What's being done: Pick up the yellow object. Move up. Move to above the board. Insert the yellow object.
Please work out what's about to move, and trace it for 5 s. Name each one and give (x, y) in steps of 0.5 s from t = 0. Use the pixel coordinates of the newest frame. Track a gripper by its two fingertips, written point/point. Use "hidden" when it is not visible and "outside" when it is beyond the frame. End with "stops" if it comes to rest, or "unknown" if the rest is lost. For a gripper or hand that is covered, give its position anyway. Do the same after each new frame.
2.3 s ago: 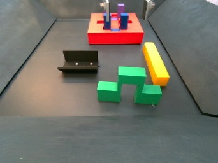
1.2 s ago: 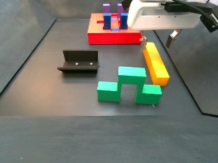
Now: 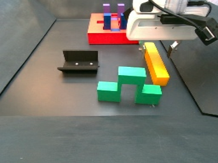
yellow rectangular bar: (156, 63) (156, 63) (156, 63) (156, 63) (155, 63) (154, 63) (153, 63) (155, 54) (160, 39) hidden hidden
gripper: (142, 57)/(167, 57) (138, 60)/(162, 60) (140, 59)/(163, 59) (141, 61)/(164, 60) (147, 61)/(157, 60) (145, 59)/(155, 59) (145, 59)/(156, 59) (146, 53)/(156, 53) (154, 24)/(167, 24) outside outside

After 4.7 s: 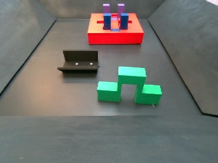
yellow rectangular bar: hidden hidden hidden hidden (115, 0) (116, 1) (117, 3) (116, 3) (116, 5) (116, 7) (116, 9)
gripper: outside outside outside outside outside outside outside outside (109, 1)/(118, 1) (111, 4)/(119, 4) (109, 7)/(117, 6)

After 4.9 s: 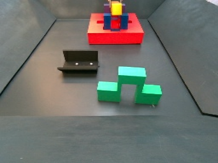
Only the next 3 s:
yellow rectangular bar: (116, 8) (113, 10) (114, 13) (114, 17) (115, 16) (115, 17) (115, 19)
gripper: (110, 6)/(118, 6) (109, 9)/(117, 8) (109, 14)/(117, 13) (109, 15)/(117, 14) (110, 15)/(117, 14) (110, 17)/(117, 16) (110, 18)/(117, 17)

